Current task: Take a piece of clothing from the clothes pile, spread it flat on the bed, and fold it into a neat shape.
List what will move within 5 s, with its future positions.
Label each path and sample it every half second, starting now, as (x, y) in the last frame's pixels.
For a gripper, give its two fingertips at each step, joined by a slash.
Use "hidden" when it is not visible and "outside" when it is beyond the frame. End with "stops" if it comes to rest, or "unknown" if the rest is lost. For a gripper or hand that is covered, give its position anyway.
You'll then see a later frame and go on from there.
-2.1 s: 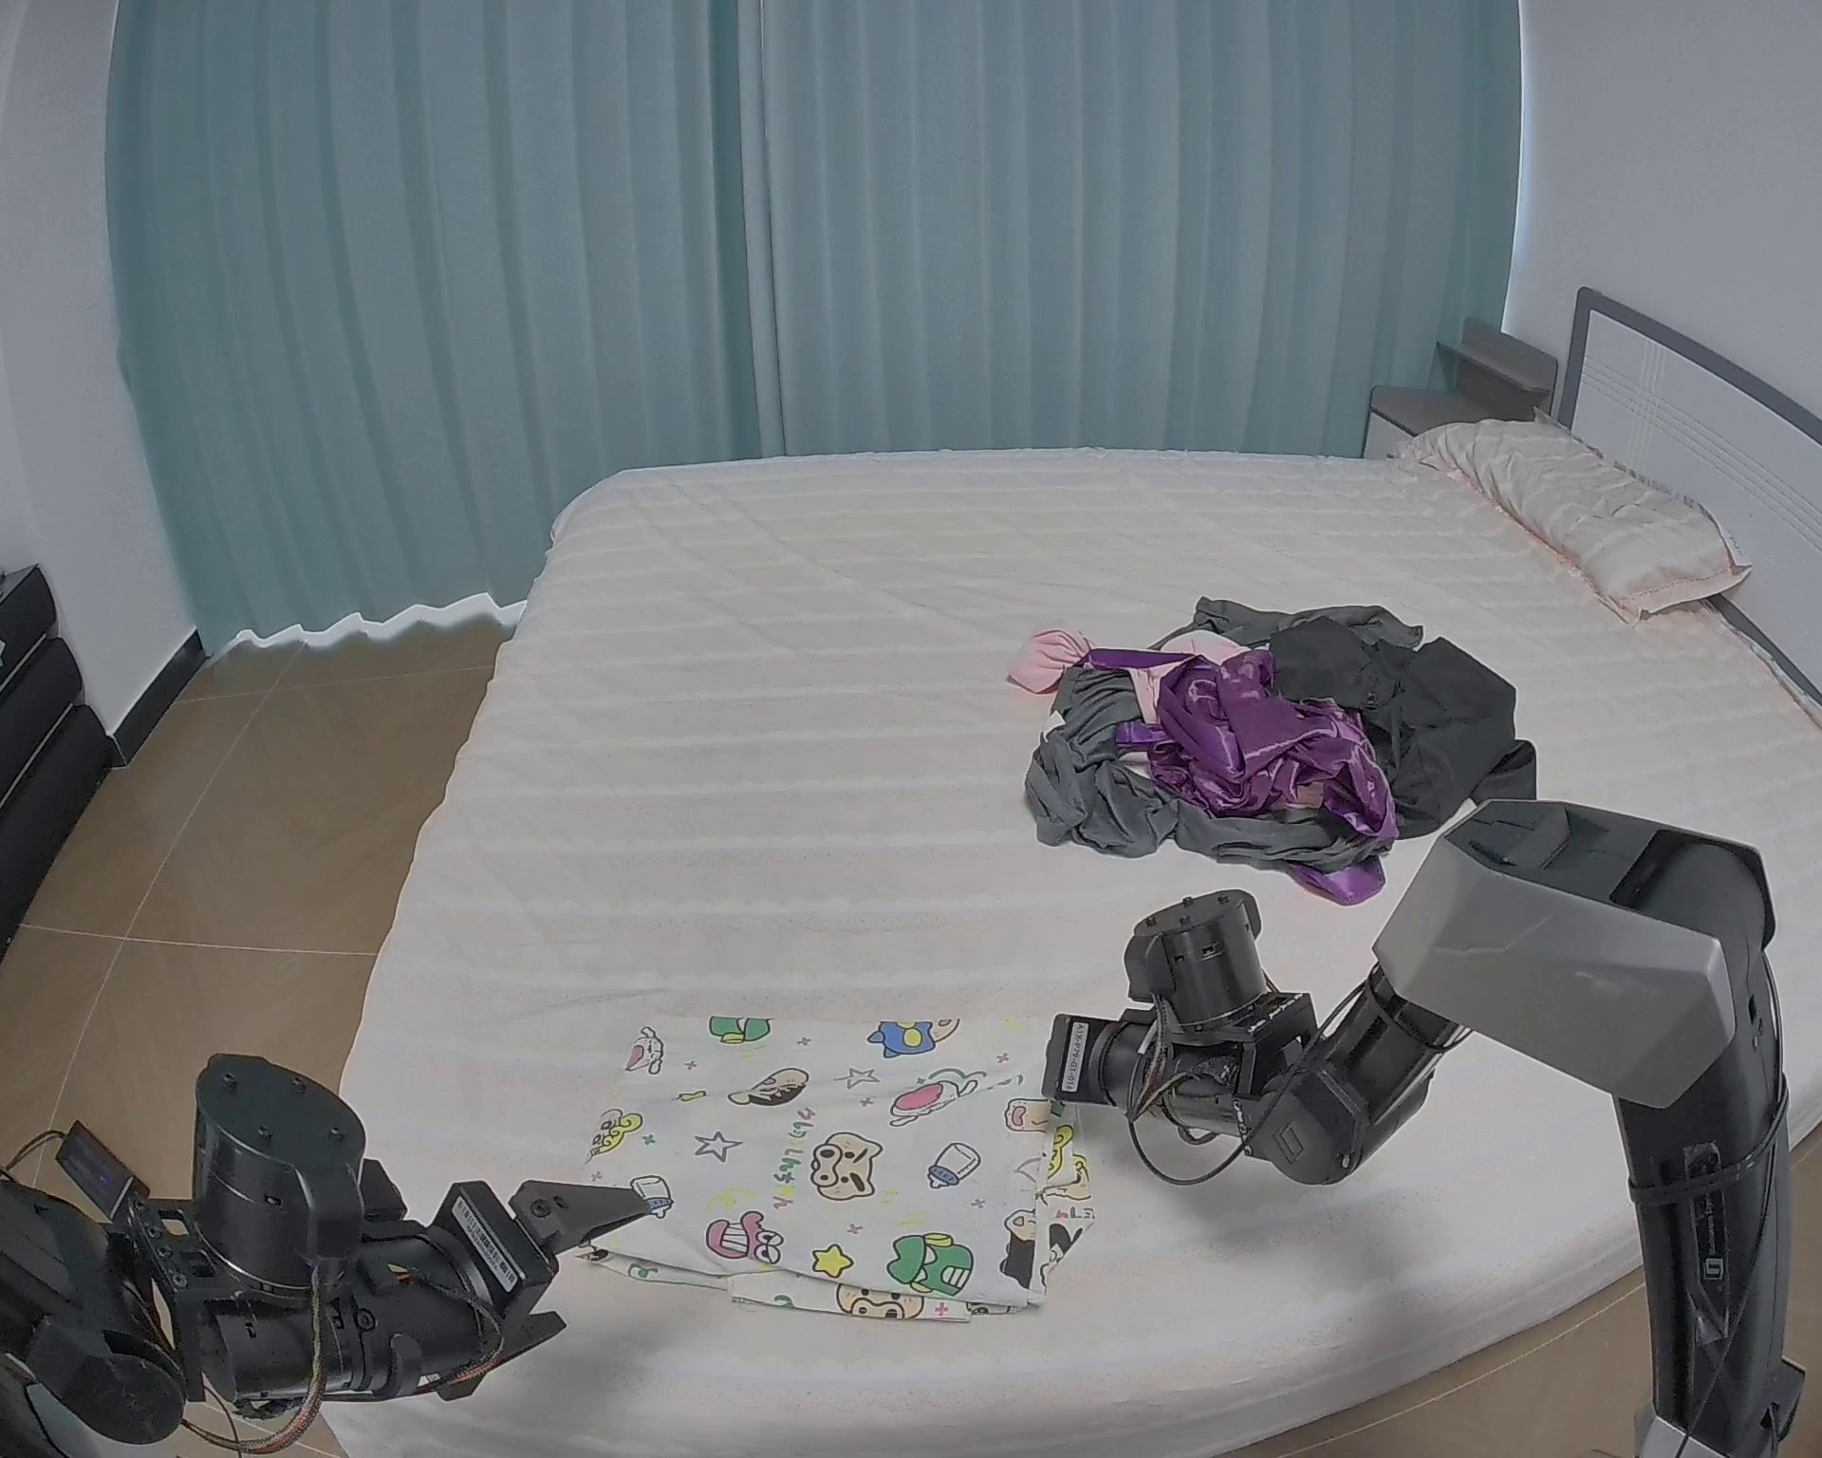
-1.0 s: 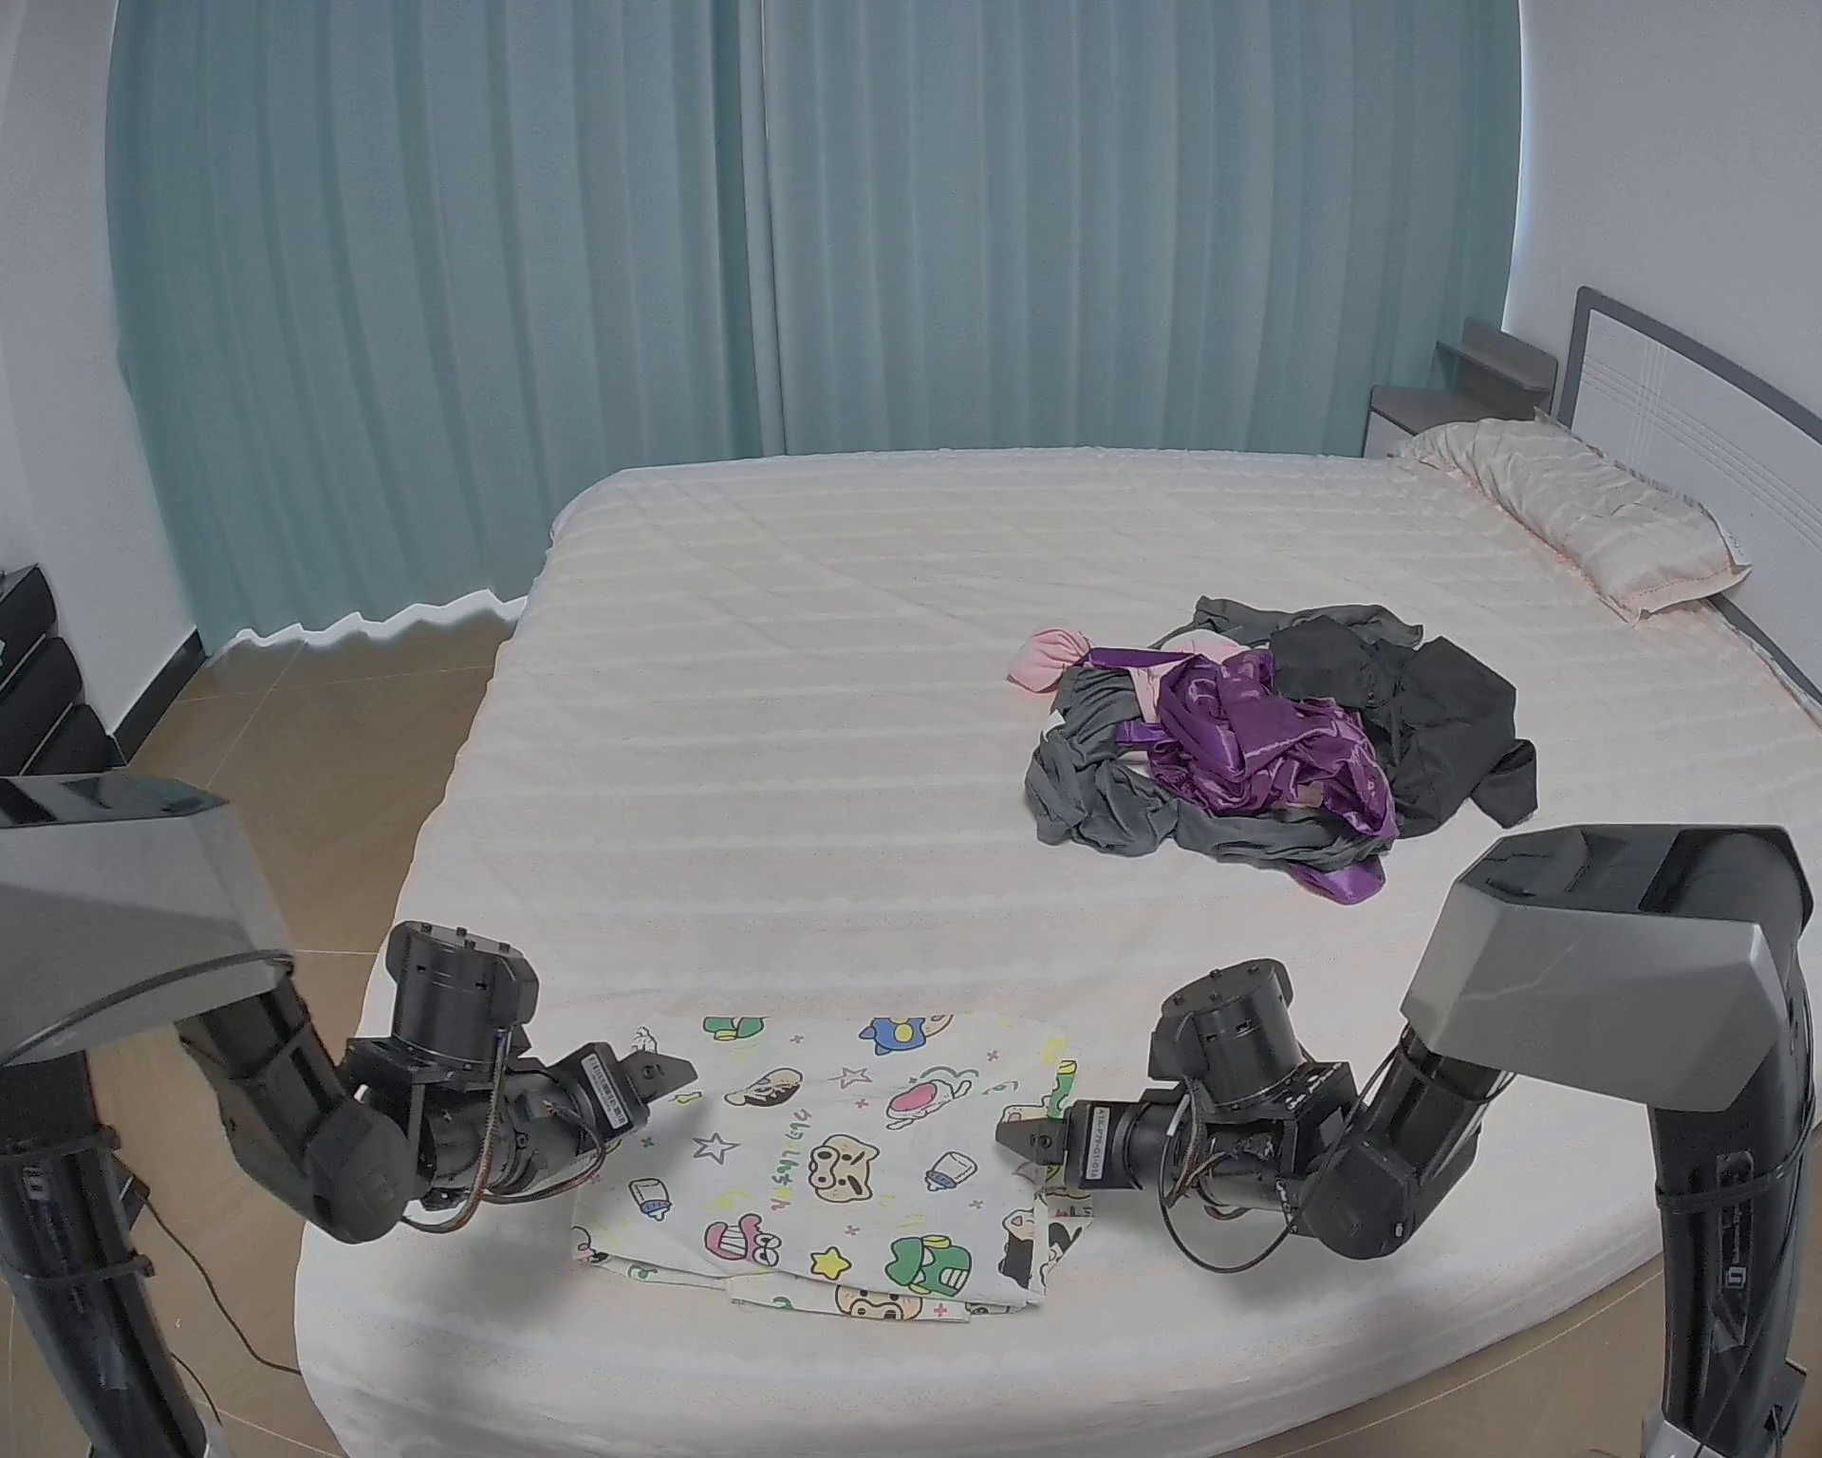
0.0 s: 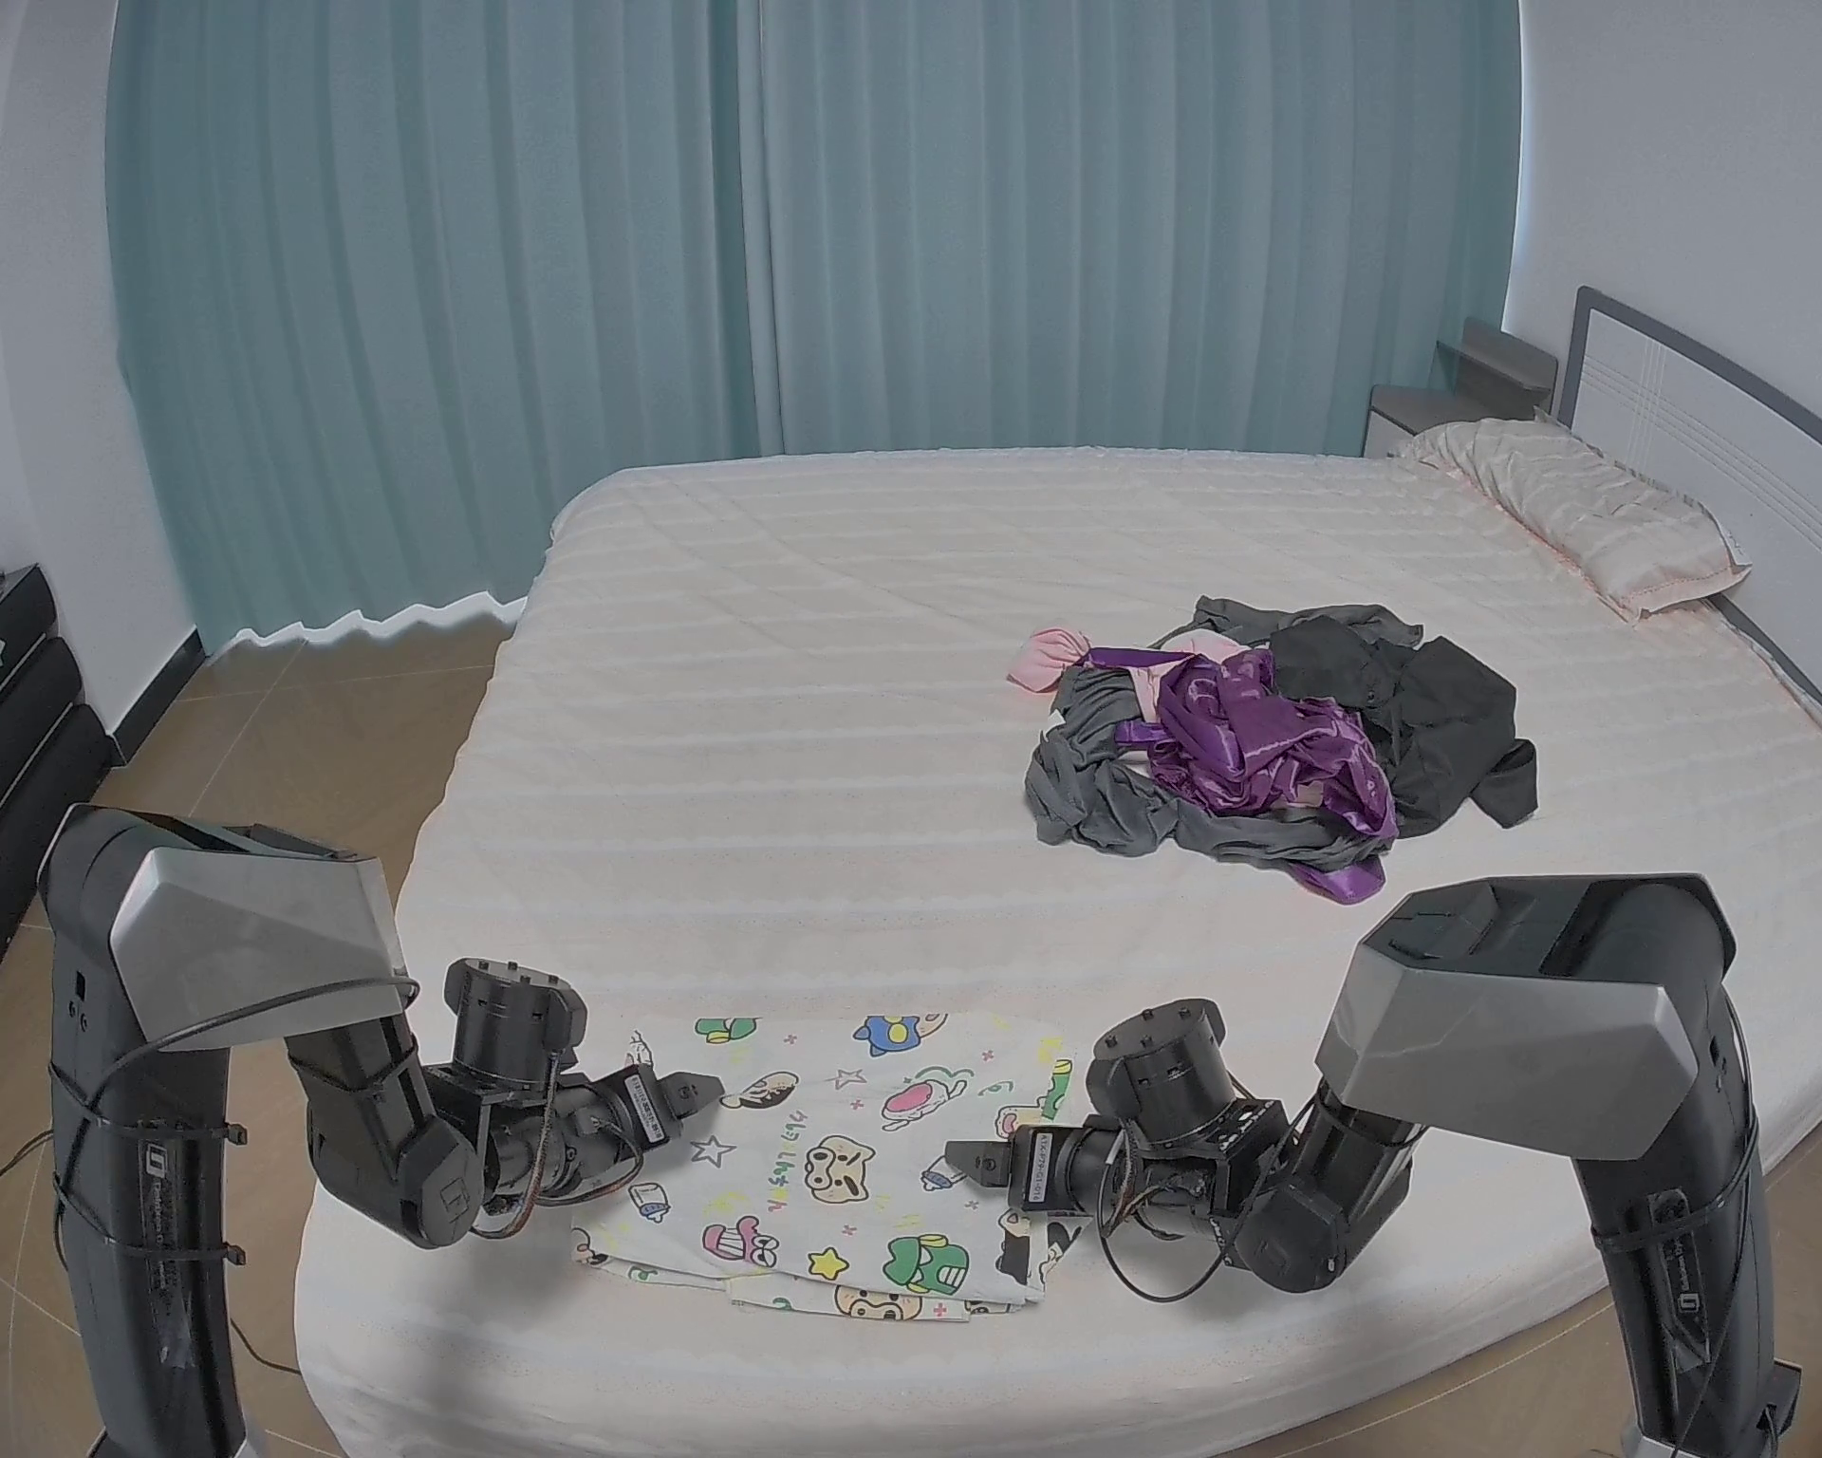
white cartoon-print garment: (834, 1162) (834, 1162) (836, 1164) (843, 1160) (851, 1153) (856, 1147) (865, 1141) (868, 1145) (866, 1161) stops
robot's left gripper: (611, 1131)/(714, 1087) (601, 1133)/(706, 1090) (670, 1128)/(677, 1126) (677, 1113)/(684, 1109) (683, 1089)/(689, 1084) (695, 1085)/(702, 1080) (700, 1079)/(706, 1075) (702, 1082)/(709, 1077) (700, 1092)/(707, 1087) (619, 1157)/(717, 1087) (628, 1121)/(714, 1033)
robot's right gripper: (957, 1145)/(1076, 1149) (953, 1147)/(1072, 1151) (1006, 1146)/(1014, 1146) (1015, 1126)/(1023, 1127) (1023, 1110)/(1030, 1112) (1036, 1104)/(1044, 1106) (1055, 1089)/(1062, 1091) (1064, 1086)/(1071, 1088) (1065, 1090)/(1072, 1092) (1044, 1111)/(1153, 1131) (1036, 1195)/(1148, 1188)

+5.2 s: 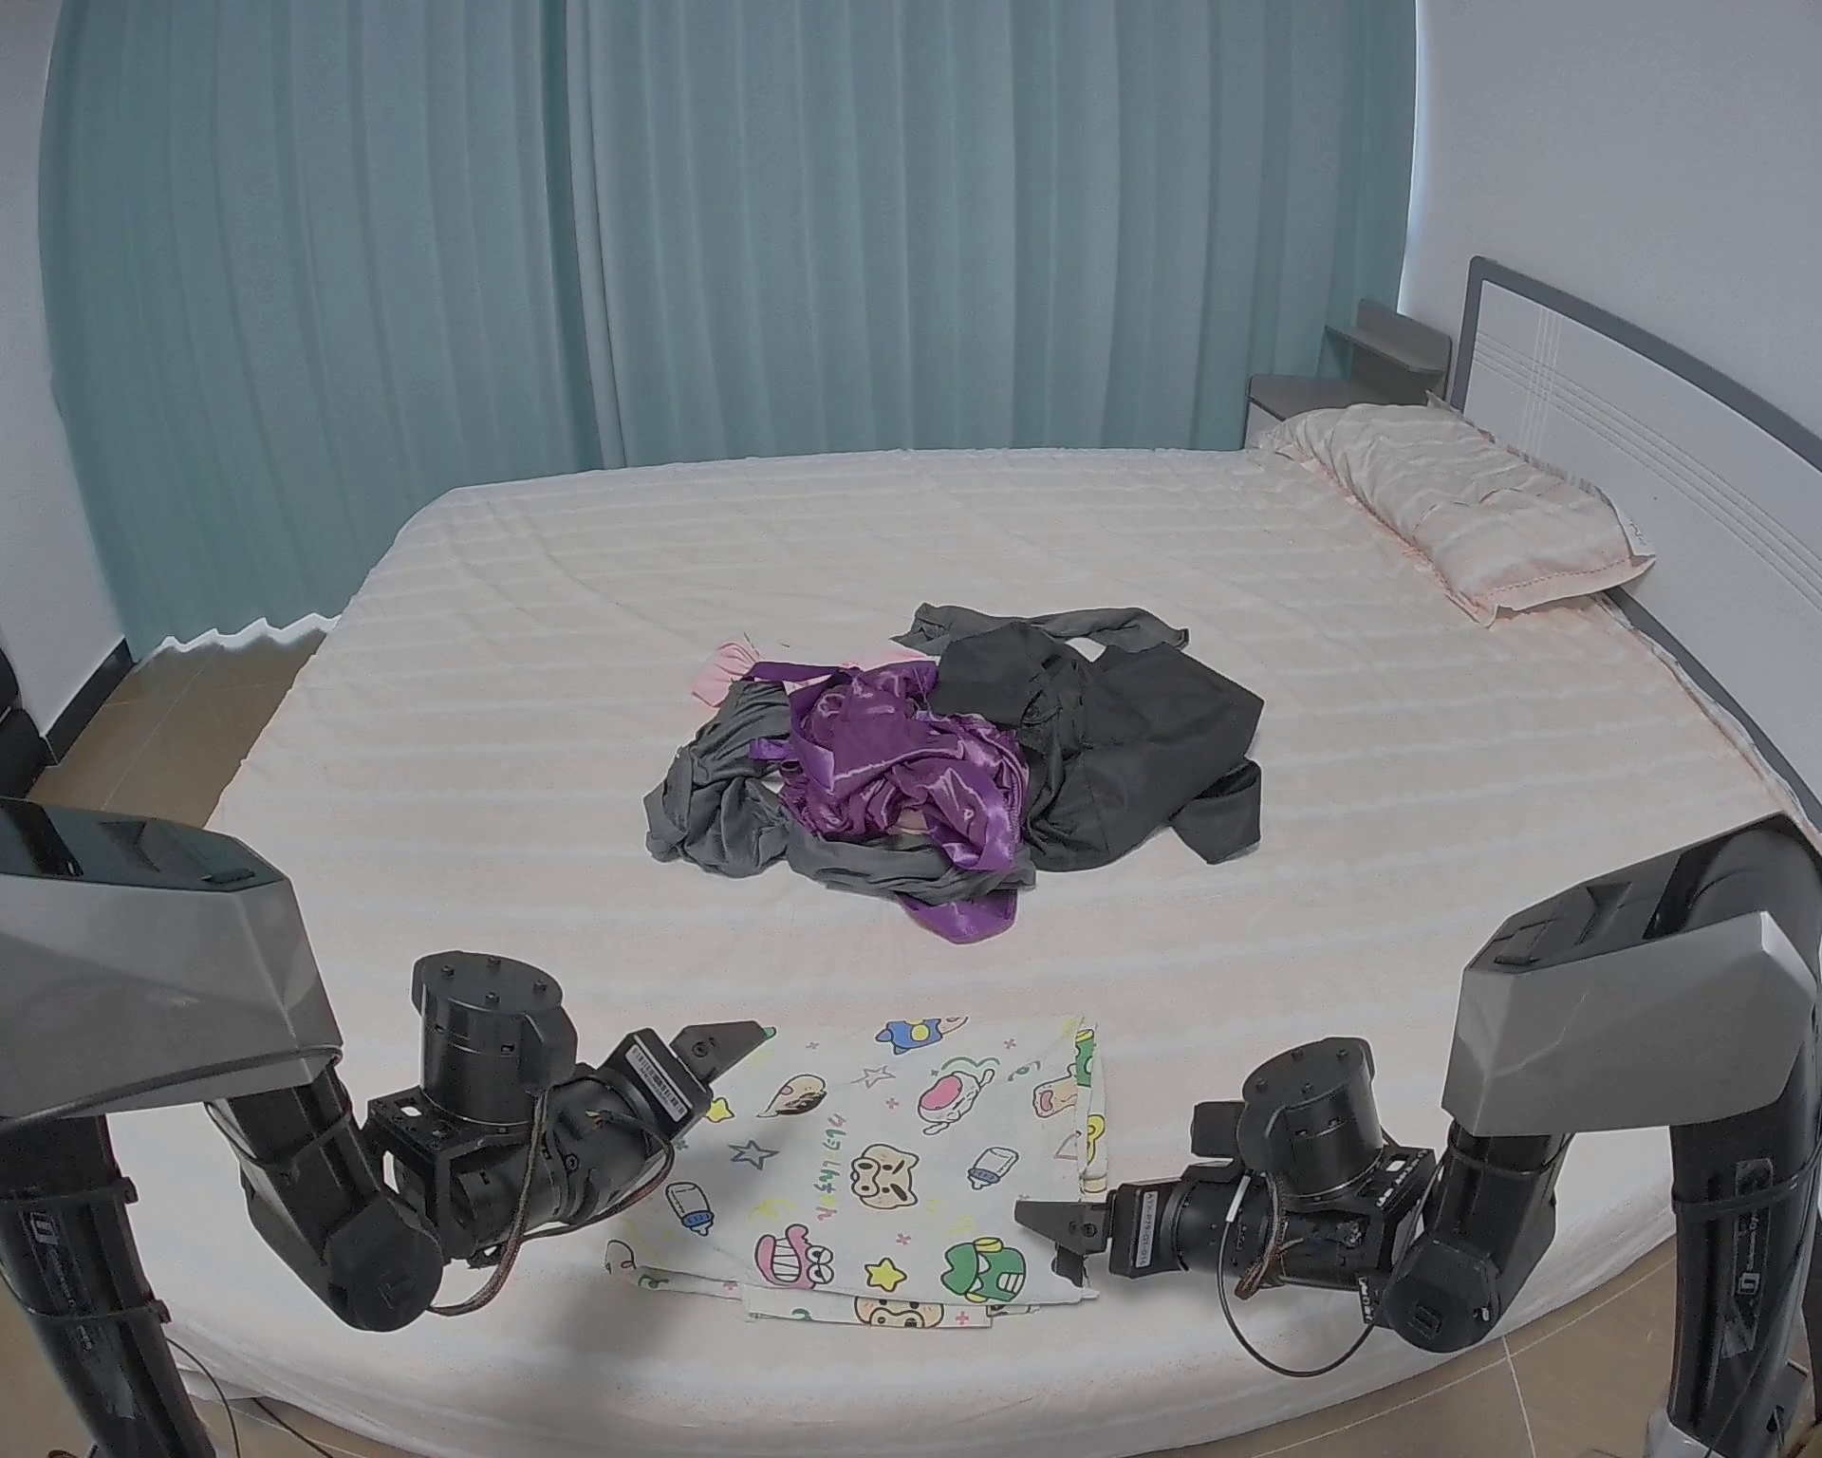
robot's left gripper: (666, 1122)/(753, 1033) (665, 1175)/(767, 1109) (666, 1131)/(758, 1047) (663, 1108)/(753, 1020) (658, 1107)/(748, 1018) (659, 1106)/(748, 1018) (656, 1101)/(745, 1013) (652, 1098)/(740, 1009) (647, 1093)/(734, 1003) (647, 1100)/(734, 1011) (611, 1046)/(698, 956)
robot's right gripper: (1024, 1203)/(1135, 1192) (1022, 1209)/(1132, 1196) (991, 1252)/(1102, 1228) (980, 1268)/(1076, 1241) (1066, 1268)/(1071, 1266) (1088, 1287)/(1104, 1281) (1010, 1154)/(1122, 1132) (1005, 1053)/(1111, 1053) (1066, 1050)/(1071, 1050) (1088, 1040)/(1104, 1041) (1113, 967)/(1218, 985)

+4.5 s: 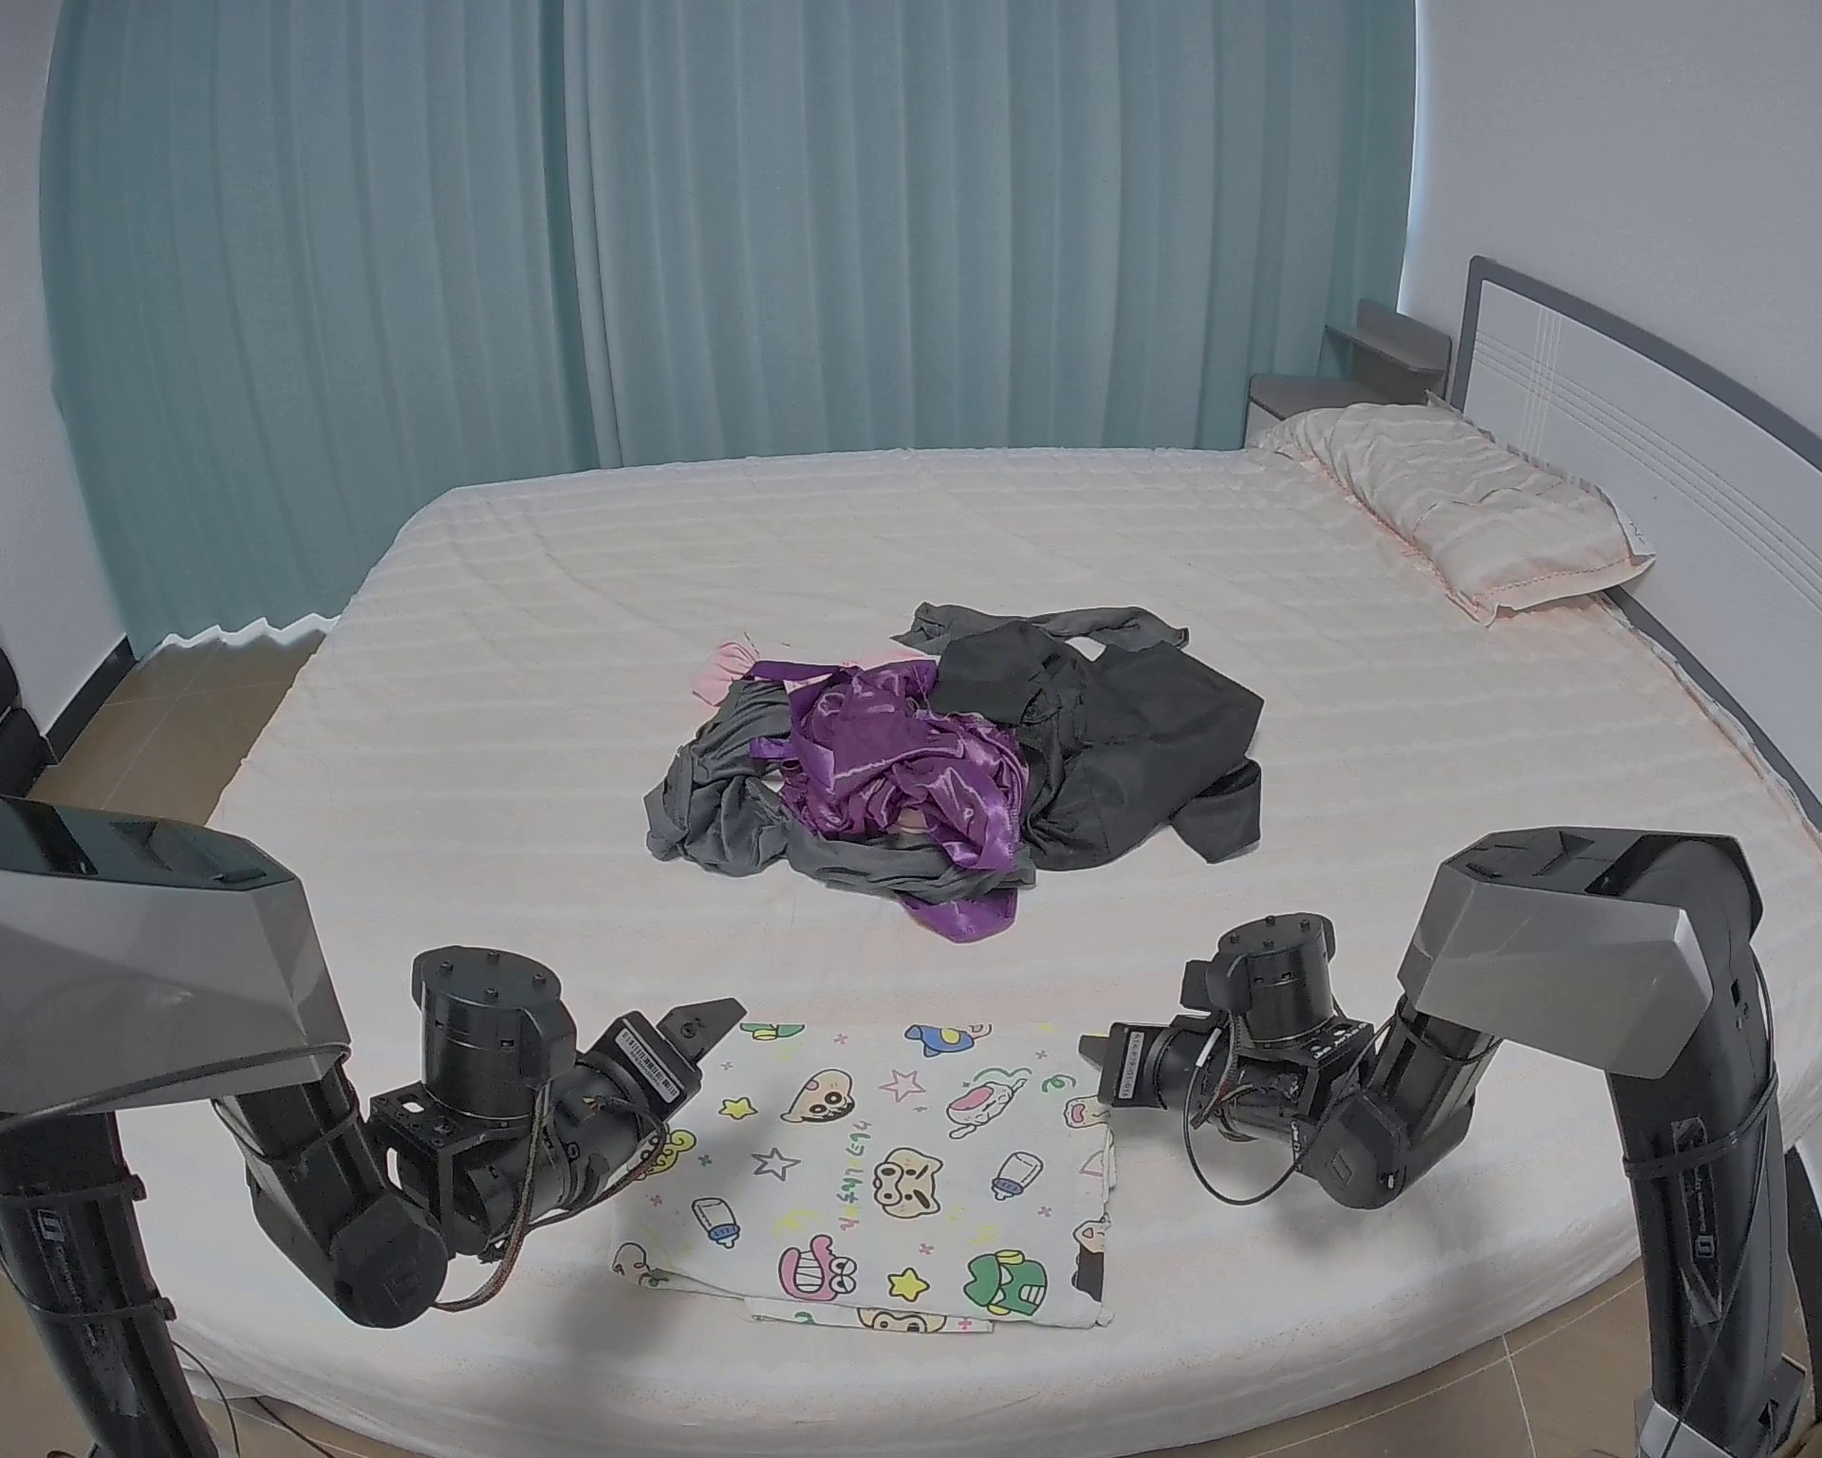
robot's left gripper: (647, 1100)/(734, 1011) (611, 1046)/(698, 956) (437, 922)/(535, 836) (185, 877)/(290, 809) (52, 1020)/(162, 1019) outside/(34, 1109) outside/(85, 1180) (64, 1194)/(181, 1254) (49, 1196)/(159, 1234) (49, 1195)/(164, 1239) (98, 1204)/(228, 1298)
robot's right gripper: (1088, 1040)/(1104, 1041) (1113, 967)/(1218, 985) (1306, 932)/(1412, 943) (1544, 940)/(1636, 932) (1685, 1087)/(1770, 1041) (1692, 1245)/(1801, 1175) (1718, 1224)/outside (1713, 1230)/(1803, 1164) (1709, 1231)/outside (1734, 1206)/outside (1744, 1195)/outside

